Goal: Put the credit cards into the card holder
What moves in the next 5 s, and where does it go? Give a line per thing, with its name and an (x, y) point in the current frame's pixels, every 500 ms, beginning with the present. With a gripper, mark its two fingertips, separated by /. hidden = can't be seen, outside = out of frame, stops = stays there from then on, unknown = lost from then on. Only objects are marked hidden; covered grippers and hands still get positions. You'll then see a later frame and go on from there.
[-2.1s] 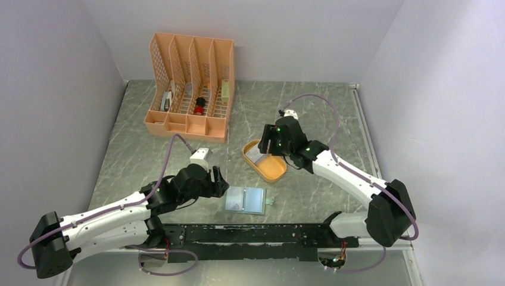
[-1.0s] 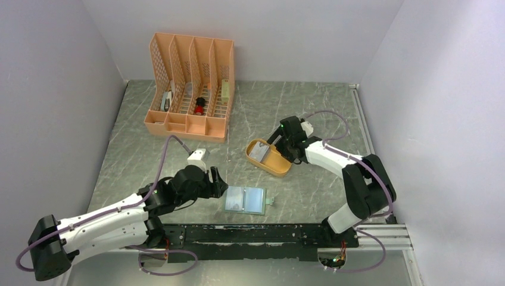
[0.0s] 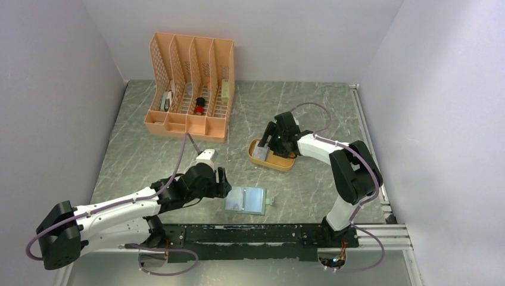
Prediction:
robot's left gripper: (216, 185)/(230, 187) (216, 185)/(230, 187) (216, 185)/(231, 186) (218, 184)/(232, 186) (218, 185)/(232, 186) (217, 186)/(232, 187) (223, 173)/(238, 174) (231, 167)/(245, 168) stops
robot's right gripper: (259, 145)/(274, 153) (265, 149)/(270, 152) (263, 149)/(275, 156) (259, 149)/(270, 155) (264, 151)/(268, 153) (269, 153)/(270, 154) (269, 155)/(274, 158) (268, 156)/(269, 156) (272, 155)/(273, 156) stops

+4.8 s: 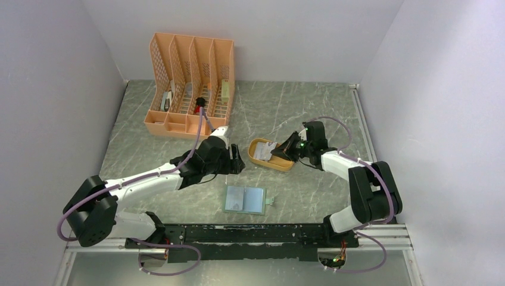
silver credit card: (267, 151) (267, 150) (265, 146) (258, 179) (252, 196) (250, 198) (249, 198) stops
robot's left gripper: (230, 164)/(244, 165) (229, 164)/(243, 164) (223, 159)/(238, 160) (212, 179)/(224, 180) (210, 192)/(222, 192) (210, 195)/(221, 195) (210, 197)/(221, 197) stops
robot's right gripper: (272, 152)/(272, 152) (270, 151)/(270, 151) (268, 147)/(269, 147) (260, 178)/(260, 179) (257, 198)/(257, 198) (255, 199)/(255, 199) (253, 199)/(253, 199) stops

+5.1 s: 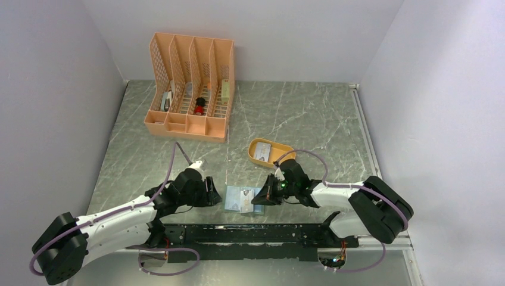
silver credit card: (246, 201) (245, 198) (243, 199) (241, 200) (239, 201) (235, 201) (234, 201) (230, 201) stops
robot's right gripper: (252, 202)/(252, 202) (251, 199)/(251, 199) (249, 201)/(249, 201) (246, 202)/(246, 202) (245, 201)/(245, 201) (242, 203)/(242, 203) (242, 199)/(242, 200) (238, 201)/(238, 201) (233, 202)/(237, 203) (229, 202)/(234, 203) (227, 202)/(234, 203)

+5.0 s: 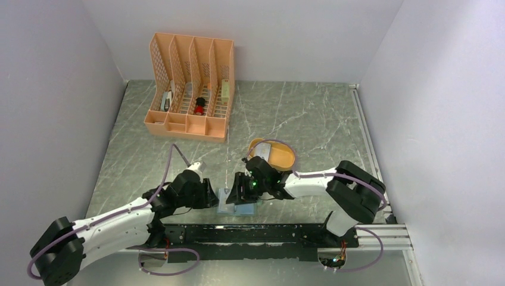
silver credit card: (262, 152) (262, 152) (262, 152) (262, 152) (262, 152) (264, 152) (266, 152) (266, 150) (265, 147) (266, 153) (268, 181)
robot's left gripper: (212, 201)/(219, 201) (203, 190)/(217, 189) (202, 180)/(217, 179) (205, 186)/(219, 186) (206, 188)/(219, 188) (207, 188)/(220, 188) (208, 189)/(220, 189) (208, 189)/(221, 189) (208, 188)/(220, 188) (210, 185)/(223, 186) (232, 197)/(245, 204)
robot's right gripper: (227, 202)/(235, 203) (234, 170)/(246, 171) (264, 148)/(275, 154) (262, 151)/(273, 157) (263, 151)/(270, 156) (267, 152)/(270, 155) (269, 153)/(271, 154) (270, 151)/(270, 151) (270, 148)/(270, 148) (270, 142)/(270, 142) (273, 188)/(273, 188)

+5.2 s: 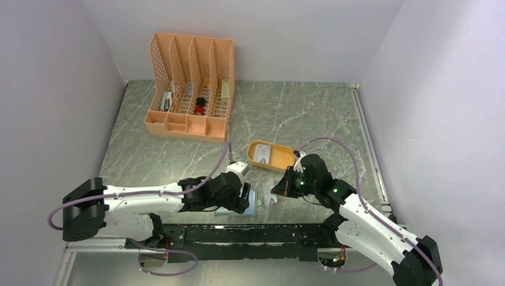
silver credit card: (269, 194) (267, 197) (265, 200) (263, 203) (261, 208) (258, 210) (255, 210) (247, 209) stops
robot's left gripper: (234, 198)/(248, 205) (235, 196)/(250, 203) (237, 197)/(247, 202) (241, 198)/(241, 199) (241, 198)/(241, 198) (241, 198)/(241, 198) (235, 197)/(241, 199) (227, 189)/(234, 191) (220, 193)/(228, 195) (210, 201)/(217, 202) (207, 204)/(213, 204)
robot's right gripper: (272, 191)/(272, 191) (270, 194)/(270, 194) (267, 195)/(268, 195) (265, 200)/(265, 200) (264, 206)/(264, 206) (262, 208)/(262, 208) (257, 208)/(257, 208) (249, 207)/(250, 207) (241, 204)/(241, 204) (243, 199)/(243, 199) (247, 204)/(247, 204)

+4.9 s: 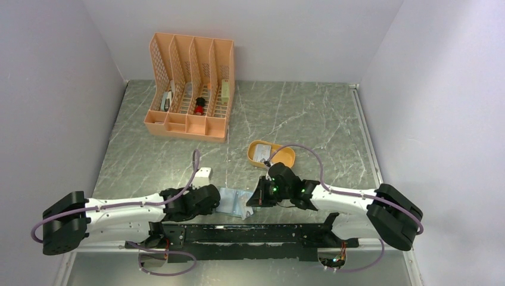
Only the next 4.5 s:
silver credit card: (245, 206) (244, 208) (242, 208) (241, 208) (240, 208) (237, 203) (237, 200) (235, 200) (232, 200) (230, 200)
robot's left gripper: (207, 203)/(213, 204) (207, 204)/(213, 204) (207, 204)/(213, 204) (208, 204)/(213, 204) (210, 205)/(214, 205) (213, 207)/(215, 207) stops
robot's right gripper: (247, 204)/(248, 204) (245, 206)/(246, 206) (244, 206)/(244, 206) (242, 205)/(243, 205) (242, 205)/(242, 205) (240, 201)/(240, 201) (240, 198)/(240, 198) (238, 197)/(238, 197) (238, 196)/(239, 196) (233, 198)/(234, 198)

